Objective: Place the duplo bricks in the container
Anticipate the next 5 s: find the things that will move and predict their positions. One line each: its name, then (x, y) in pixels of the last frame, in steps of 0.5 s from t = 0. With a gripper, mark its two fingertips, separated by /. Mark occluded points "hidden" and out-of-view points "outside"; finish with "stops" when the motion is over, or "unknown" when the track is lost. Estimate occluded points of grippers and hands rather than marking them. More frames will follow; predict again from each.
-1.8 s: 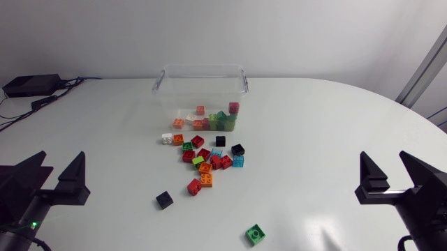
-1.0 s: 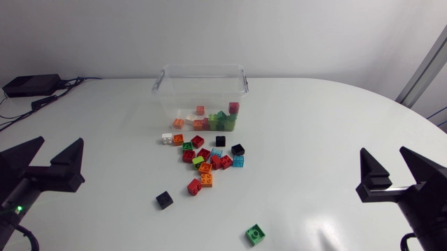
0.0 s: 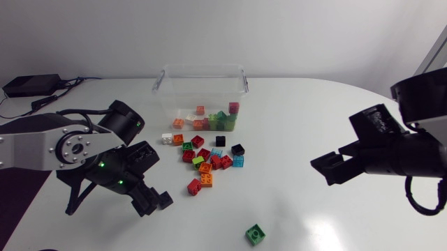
black duplo brick: (164, 200) (164, 200) (165, 200) (165, 189) (163, 153) (160, 104) (167, 68) (178, 80) (181, 111) stops
green duplo brick: (256, 235) (256, 235) (256, 235) (256, 235) (256, 234) hidden (251, 168) (245, 129) (234, 90) (223, 66) hidden
robot's left gripper: (142, 187)/(157, 208) (151, 195)/(162, 214) (158, 196)/(166, 209) (161, 199)/(166, 207) (161, 156)/(166, 163) (154, 103)/(162, 108) (166, 73)/(173, 76) (173, 63)/(188, 67) (128, 69)/(150, 77) (122, 111)/(140, 122) (143, 129)/(161, 140)
robot's right gripper: (308, 169)/(337, 156) (277, 202)/(300, 180) (263, 220)/(281, 195) (253, 247)/(267, 219) (249, 248)/(260, 225) (258, 225)/(264, 216) (247, 178)/(254, 171) (239, 142)/(247, 136) (230, 92)/(238, 87) (219, 72)/(228, 68) (211, 68)/(224, 62)

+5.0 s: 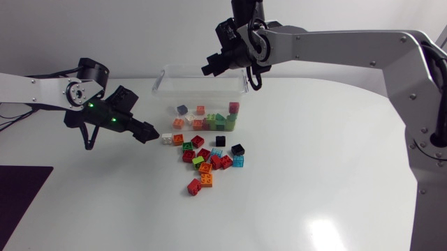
white duplo brick: (167, 139) (167, 139) (167, 139) (168, 141) (169, 145) (171, 145) (171, 126) (173, 105) (178, 71) (187, 99) (191, 110)
robot's left gripper: (143, 129)/(161, 140) (151, 130)/(164, 145) (162, 133)/(169, 151) (167, 139)/(171, 154) (172, 147)/(174, 154) (166, 149)/(167, 155) (163, 138)/(164, 146) (172, 105)/(174, 112) (177, 67)/(182, 72) (172, 61)/(187, 71) (139, 61)/(161, 76)
robot's right gripper: (211, 68)/(224, 62) (217, 74)/(240, 61) (234, 126)/(255, 105) (239, 159)/(257, 136) (236, 170)/(252, 150) (237, 174)/(248, 154) (235, 174)/(241, 161) (241, 164)/(245, 156) (243, 149)/(247, 142) (238, 165)/(246, 149) (237, 177)/(245, 161)

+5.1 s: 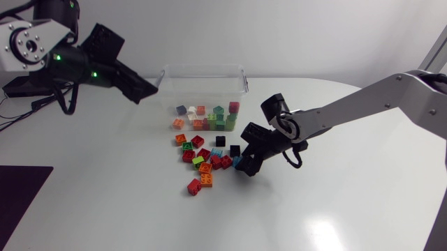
translucent blue duplo brick: (238, 162) (243, 150) (247, 138) (248, 108) (242, 83) (230, 78) (222, 94) (213, 106) (209, 109) stops
red duplo brick: (194, 187) (194, 187) (194, 187) (194, 187) hidden (173, 152) (166, 110) (167, 77) (180, 66) (195, 108) (196, 117)
robot's left gripper: (139, 80)/(160, 96) (167, 154)/(182, 178) (181, 176)/(198, 198) (190, 184)/(201, 198) (184, 189)/(189, 194) (171, 155)/(176, 160) (169, 119)/(174, 124) (166, 74)/(172, 77) (181, 69)/(186, 71) (182, 67)/(198, 73) (155, 60)/(177, 73)
robot's right gripper: (236, 172)/(243, 159) (237, 170)/(240, 165) (243, 147)/(247, 142) (245, 117)/(249, 112) (236, 91)/(241, 87) (222, 83)/(227, 80) (213, 77)/(222, 72) (219, 76)/(240, 64) (235, 133)/(253, 118) (237, 166)/(249, 148) (236, 162)/(245, 145)

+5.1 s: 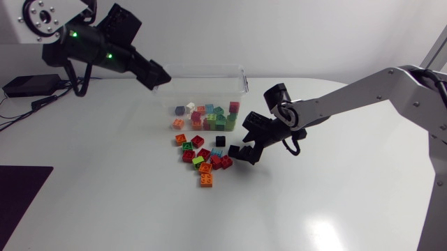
red duplo brick: (196, 116) (196, 116) (196, 116) (196, 116) (196, 116) (196, 116) (196, 116) (195, 117) (188, 123) stops
black duplo brick: (234, 151) (233, 152) (238, 150) (248, 143) (253, 127) (244, 92) (230, 77) (220, 72) (223, 98) (223, 108) (223, 108)
orange duplo brick: (206, 180) (206, 180) (206, 180) (206, 180) (206, 180) (204, 182) (192, 187) (180, 170) (180, 114) (180, 83) (182, 70)
robot's left gripper: (150, 68)/(172, 84) (147, 131)/(159, 156) (172, 162)/(178, 190) (188, 175)/(190, 203) (204, 175)/(205, 203) (207, 180)/(208, 198) (191, 187)/(191, 197) (179, 173)/(180, 184) (178, 113)/(182, 122) (179, 73)/(185, 79) (180, 67)/(187, 72)
robot's right gripper: (235, 162)/(244, 145) (232, 163)/(237, 151) (236, 164)/(239, 157) (248, 155)/(251, 148) (252, 145)/(256, 137) (240, 102)/(245, 95) (225, 85)/(231, 80) (214, 80)/(224, 75) (222, 86)/(240, 76) (237, 131)/(254, 116) (236, 162)/(250, 145)

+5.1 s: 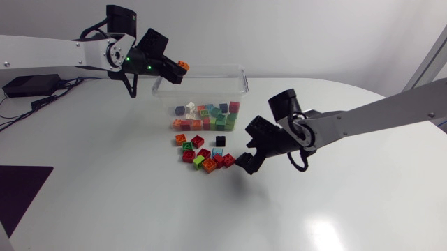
orange duplo brick: (182, 67) (183, 91) (183, 106) stops
red duplo brick: (228, 160) (228, 160) (230, 157) (234, 147) (239, 138) (245, 132) (246, 122) (244, 100) (236, 81) (225, 77) (225, 111)
dark red duplo brick: (189, 156) (189, 156) (189, 156) (189, 156) (189, 156) (189, 156) (189, 157) (191, 161) (191, 166) (188, 167) (175, 140)
robot's left gripper: (179, 69)/(188, 75) (157, 63)/(177, 75) (134, 68)/(157, 84) (151, 118)/(168, 141) (178, 153)/(186, 177) (184, 146)/(190, 169) (189, 148)/(194, 171) (188, 159)/(192, 179) (191, 165)/(193, 178) (187, 169)/(189, 178) (172, 146)/(174, 156)
robot's right gripper: (234, 167)/(247, 150) (222, 170)/(236, 152) (225, 168)/(234, 157) (234, 161)/(240, 155) (238, 147)/(244, 140) (243, 143)/(249, 137) (244, 130)/(250, 124) (241, 109)/(248, 103) (233, 89)/(240, 84) (221, 77)/(228, 74) (216, 77)/(233, 69)

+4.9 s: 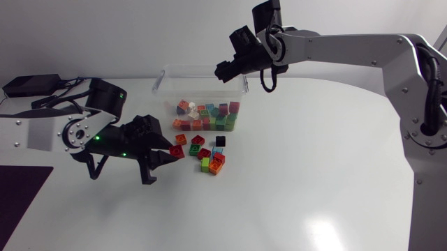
dark red duplo brick: (177, 152) (170, 94) (181, 67) (180, 83) (180, 99) (179, 114) stops
orange duplo brick: (215, 167) (215, 167) (215, 167) hidden hidden hidden hidden (227, 154) (239, 136) (235, 113) (231, 91)
lime green duplo brick: (205, 165) (205, 165) (205, 165) (205, 165) (205, 165) (205, 165) (205, 165) (205, 165) (204, 164) (200, 163) (195, 161)
robot's left gripper: (175, 153)/(177, 162) (168, 96)/(173, 104) (178, 71)/(184, 76) (179, 65)/(191, 74) (155, 58)/(175, 72) (137, 83)/(157, 105) (153, 122)/(166, 148) (187, 151)/(192, 180) (209, 153)/(210, 181) (206, 164)/(206, 183) (202, 174)/(202, 183)
robot's right gripper: (214, 77)/(229, 70) (233, 106)/(253, 93) (227, 156)/(243, 138) (222, 179)/(237, 161) (214, 182)/(228, 164) (210, 180)/(223, 162) (216, 177)/(221, 168) (229, 162)/(234, 154) (241, 152)/(247, 145) (244, 139)/(249, 132) (235, 105)/(241, 99)

